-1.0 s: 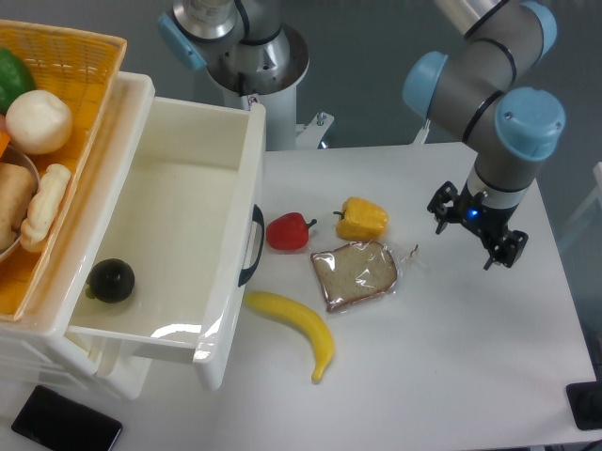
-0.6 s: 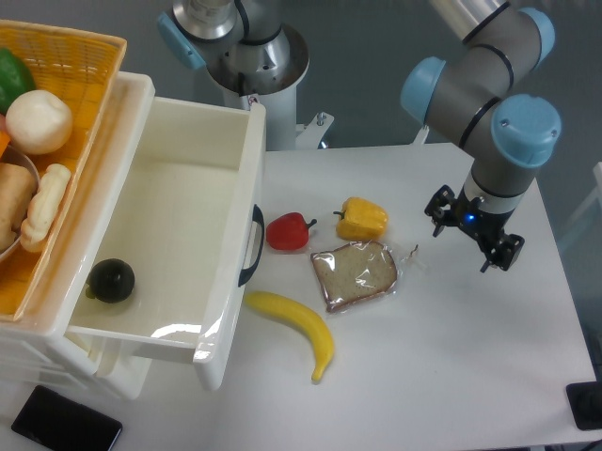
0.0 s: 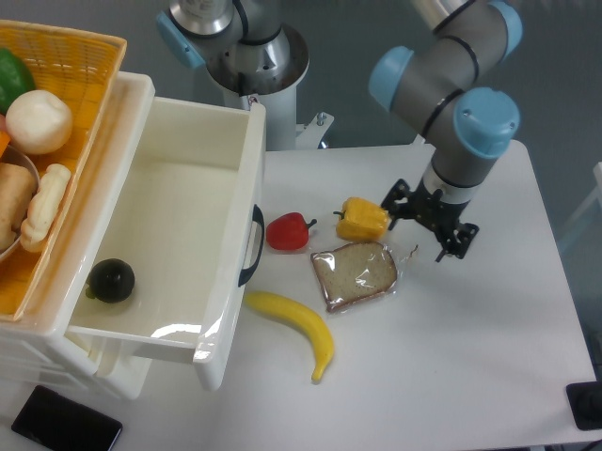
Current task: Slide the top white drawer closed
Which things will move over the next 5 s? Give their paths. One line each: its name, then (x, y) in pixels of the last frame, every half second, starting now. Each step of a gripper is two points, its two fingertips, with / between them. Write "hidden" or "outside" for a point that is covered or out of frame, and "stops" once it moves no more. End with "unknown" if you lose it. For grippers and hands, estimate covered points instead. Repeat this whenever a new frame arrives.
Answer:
white drawer with black handle: (170, 235) (170, 235) (170, 235) (170, 235) (170, 235) (165, 233) (157, 232) (129, 230) (101, 228) (93, 227) (86, 226)
dark round fruit: (111, 281) (111, 281) (111, 281) (111, 281) (111, 281) (106, 280) (98, 279) (78, 277) hidden hidden hidden
gripper: (437, 254)/(394, 225) (367, 247)/(367, 247) (292, 254)/(292, 254) (279, 251)/(279, 251) (268, 246)/(268, 246) (261, 242)/(261, 242) (251, 238)/(251, 238) (223, 237)/(223, 237) (191, 235)/(191, 235) (189, 236)/(189, 236) (182, 233)/(182, 233)

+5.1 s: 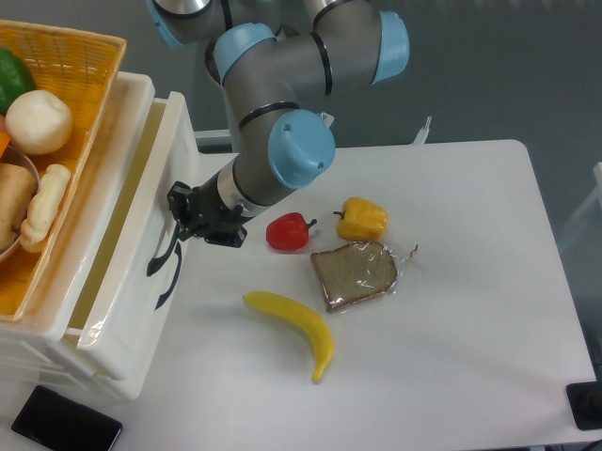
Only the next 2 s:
white drawer with black handle: (85, 225) (77, 225) (71, 224) stops
gripper: (181, 233)/(181, 233) (173, 235)/(173, 235) (167, 234)/(167, 234) (162, 233)/(162, 233) (210, 256)/(162, 223)

